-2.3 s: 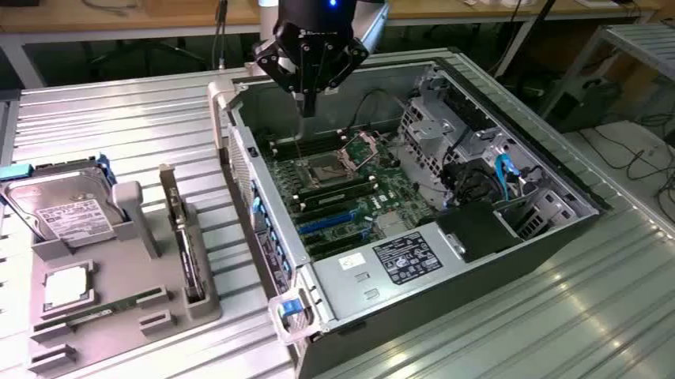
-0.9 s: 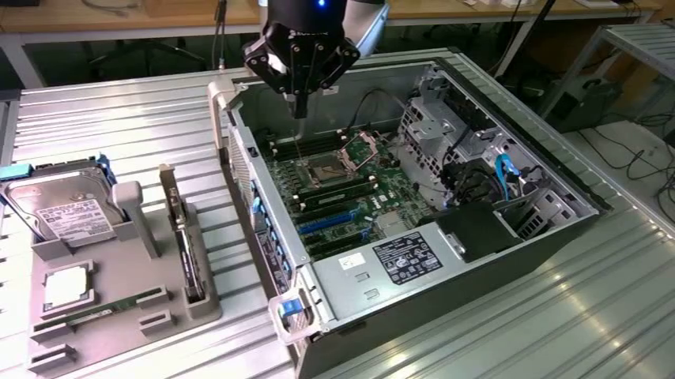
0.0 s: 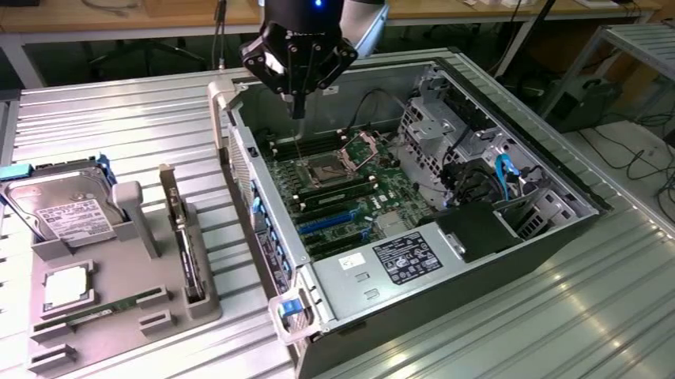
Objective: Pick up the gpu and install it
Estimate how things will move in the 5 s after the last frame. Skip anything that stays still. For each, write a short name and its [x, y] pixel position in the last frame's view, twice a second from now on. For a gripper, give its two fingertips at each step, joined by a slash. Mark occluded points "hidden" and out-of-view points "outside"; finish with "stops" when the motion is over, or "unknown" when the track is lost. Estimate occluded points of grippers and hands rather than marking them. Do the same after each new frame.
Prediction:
gripper: [297, 114]/[296, 114] [295, 114]/[294, 114] [293, 114]/[292, 115] [291, 115]/[290, 115] [289, 115]/[289, 115] [287, 115]/[287, 115] [286, 116]/[286, 116] [284, 116]/[283, 116] [282, 116]/[281, 116] [280, 117]/[279, 117] [271, 119]/[271, 119]

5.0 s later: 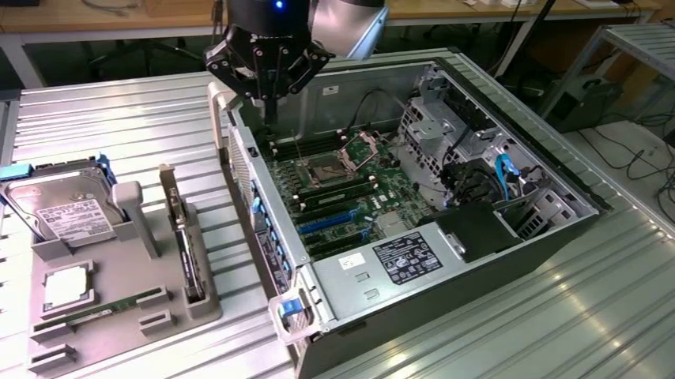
gripper: [271, 119]/[271, 119] [250, 129]/[250, 129] [233, 137]/[233, 137] [228, 139]/[227, 139] [222, 141]/[222, 141] [217, 143]/[216, 143] [212, 145]/[211, 145] [206, 148]/[205, 148] [200, 150]/[199, 150] [194, 153]/[193, 153] [187, 155]/[186, 155]

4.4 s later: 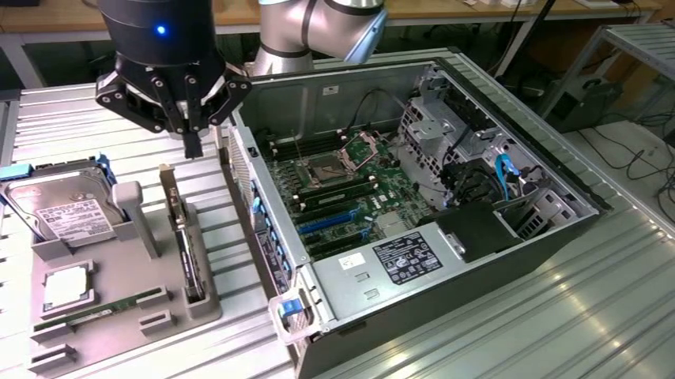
gripper: [195, 152]/[194, 152] [188, 155]/[188, 155] [181, 158]/[180, 158] [173, 160]/[173, 160] [164, 163]/[163, 163] [154, 165]/[153, 165] [153, 165]/[152, 165] [153, 165]/[152, 165] [155, 164]/[150, 165] [173, 161]/[131, 167] [181, 158]/[121, 167]

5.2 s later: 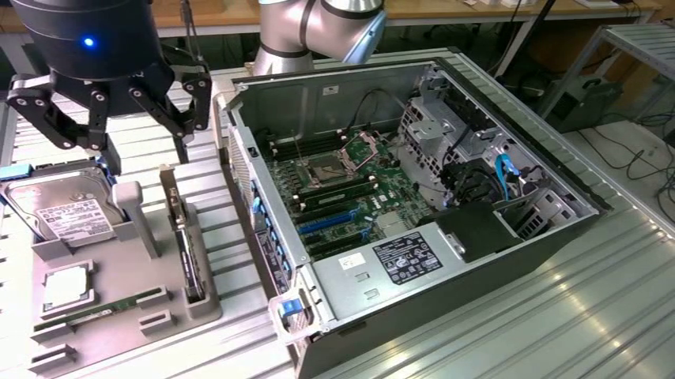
gripper: [181, 158]/[121, 168] [182, 163]/[123, 174] [182, 168]/[124, 180] [184, 172]/[125, 184] [184, 174]/[125, 187] [185, 177]/[127, 190] [185, 179]/[128, 191] [186, 180]/[129, 192] [188, 181]/[130, 193] [188, 183]/[131, 195] [189, 186]/[133, 198]

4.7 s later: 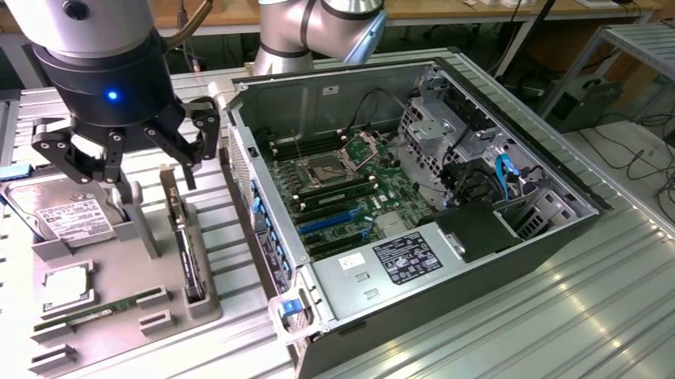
gripper: [189, 184]/[132, 196] [189, 187]/[133, 199] [190, 191]/[135, 203] [191, 194]/[137, 207] [193, 197]/[139, 209] [194, 200]/[141, 213] [195, 204]/[142, 216] [195, 207]/[144, 219] [196, 209]/[145, 222] [197, 213]/[147, 225] [198, 216]/[148, 228]

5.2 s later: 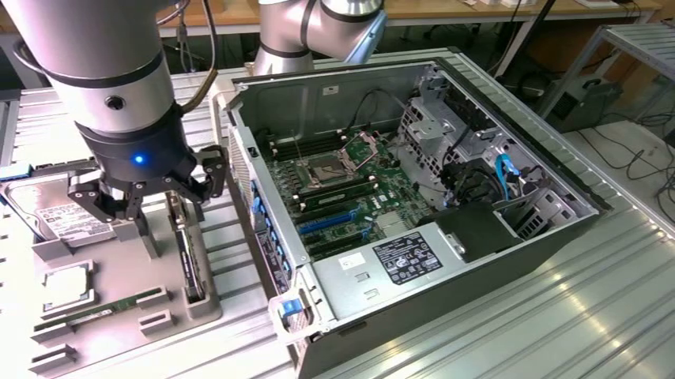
gripper: [198, 217]/[148, 229] [199, 221]/[150, 233] [202, 229]/[153, 242] [203, 233]/[155, 246] [204, 237]/[158, 249] [205, 241]/[160, 253] [207, 245]/[162, 258] stops

